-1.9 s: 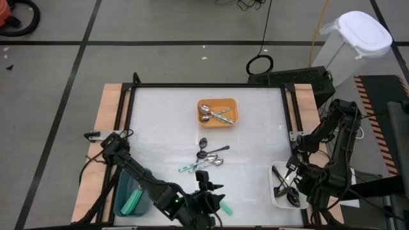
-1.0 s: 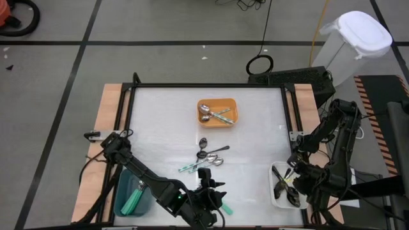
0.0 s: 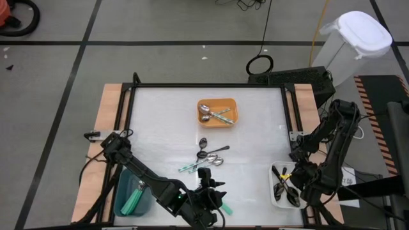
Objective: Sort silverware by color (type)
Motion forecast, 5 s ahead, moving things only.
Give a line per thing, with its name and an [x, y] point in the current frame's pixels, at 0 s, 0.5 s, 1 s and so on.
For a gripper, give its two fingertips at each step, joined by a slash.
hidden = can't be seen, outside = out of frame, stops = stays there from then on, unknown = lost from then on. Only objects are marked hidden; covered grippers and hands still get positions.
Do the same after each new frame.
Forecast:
robot's left gripper: [226, 183]/[227, 191] [226, 182]/[227, 190] [226, 182]/[227, 190] [226, 182]/[227, 190] [226, 182]/[227, 190] [226, 182]/[227, 190] [226, 182]/[227, 190] [226, 182]/[227, 190] [222, 178]/[223, 186] [215, 178]/[215, 186] [216, 195]/[214, 203]
robot's right gripper: [300, 164]/[299, 163] [294, 171]/[292, 168] [293, 174]/[289, 168] [294, 174]/[290, 169] [292, 174]/[291, 173] [291, 178]/[291, 177] [288, 180]/[287, 179] [289, 183]/[285, 179] [283, 188]/[280, 183] [262, 184]/[262, 178] [261, 181]/[261, 176]

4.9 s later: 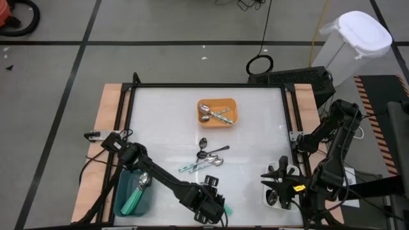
spoon with solid green handle: [214, 199] [214, 199] [214, 199] [214, 197] [216, 196] [214, 198] [200, 200] [191, 203] [184, 207] [176, 210] [151, 188]
robot's left gripper: [216, 194]/[214, 202] [217, 194]/[215, 201] [216, 193]/[213, 200] [216, 194]/[215, 196] [216, 193]/[215, 194] [215, 193]/[215, 194] [197, 195]/[196, 196] [188, 199]/[187, 200] [183, 204]/[182, 204] [177, 208]/[176, 208] [152, 185]/[151, 186]

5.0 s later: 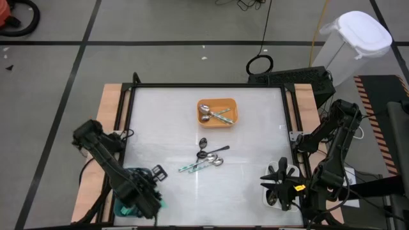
spoon with solid green handle: [151, 188] [139, 190] [136, 189] [137, 189] [138, 190] [138, 192] stops
robot's left gripper: [152, 185]/[151, 186] [137, 184]/[135, 184] [137, 182]/[135, 182] [137, 181]/[135, 182] [139, 181]/[137, 182] [143, 179]/[139, 180] [145, 182]/[142, 184] [165, 179]/[164, 183] [185, 154]/[185, 158] [192, 158]/[193, 162] [191, 158]/[192, 161]

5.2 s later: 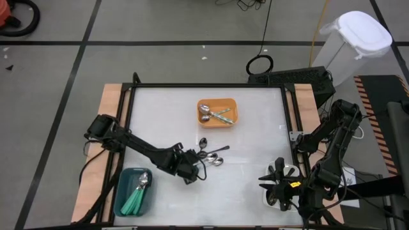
spoon with green-white patterned handle: [199, 163] [199, 163] [199, 163] [206, 164] [216, 157] [237, 170] [241, 170] [245, 171] [247, 170] [245, 156] [235, 124]
robot's left gripper: [191, 160]/[192, 163] [190, 163]/[191, 167] [191, 164]/[191, 166] [196, 166]/[196, 167] [208, 158]/[208, 159] [230, 168]/[230, 169] [244, 169]/[245, 171] [244, 170]/[245, 171] [243, 172]/[244, 175] [221, 164]/[225, 173] [203, 144]/[206, 152]
robot's right gripper: [259, 184]/[258, 179] [259, 184]/[258, 179] [259, 184]/[258, 179] [259, 184]/[258, 179] [256, 180]/[256, 175] [243, 168]/[244, 163] [238, 176]/[238, 170] [233, 174]/[234, 169] [234, 172]/[235, 169] [235, 155]/[235, 152] [227, 127]/[228, 125]

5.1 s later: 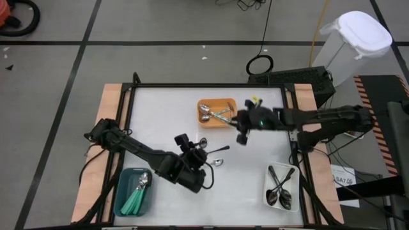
spoon with green-white patterned handle: [233, 118] [228, 103] [222, 106] [218, 110] [217, 111] stops
robot's left gripper: [201, 142]/[204, 150] [201, 145]/[205, 153] [201, 146]/[205, 154] [201, 151]/[203, 159] [200, 153]/[203, 161] [200, 154]/[203, 162] [200, 154]/[203, 162] [198, 158]/[200, 166] [195, 161]/[197, 169] stops
robot's right gripper: [228, 123]/[228, 121] [228, 115]/[228, 113] [225, 117]/[225, 115] [229, 118]/[229, 116] [229, 118]/[229, 116] [230, 118]/[231, 115] [229, 118]/[232, 109] [212, 119]/[212, 110] [211, 118]/[211, 110] [212, 111]/[213, 109] [214, 110]/[214, 105]

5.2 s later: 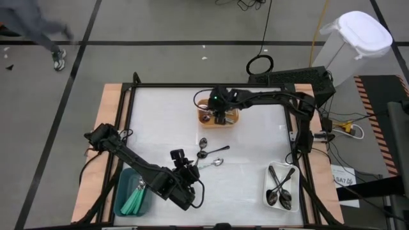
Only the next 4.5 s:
spoon with green-white patterned handle: [217, 114] [218, 113] [222, 112] [224, 111] stops
robot's left gripper: [194, 161]/[196, 169] [194, 161]/[196, 169] [194, 160]/[196, 168] [195, 159]/[197, 167] [196, 160]/[198, 168] [196, 160]/[198, 168] [196, 160]/[198, 168] [203, 167]/[203, 175] [209, 158]/[209, 166] [205, 161]/[205, 168]
robot's right gripper: [213, 111]/[214, 104] [214, 108]/[214, 107] [216, 109]/[216, 108] [222, 112]/[222, 111] [221, 114]/[221, 113] [222, 110]/[223, 108] [225, 116]/[226, 111] [237, 157]/[236, 151] [239, 156]/[239, 150] [244, 163]/[243, 157]

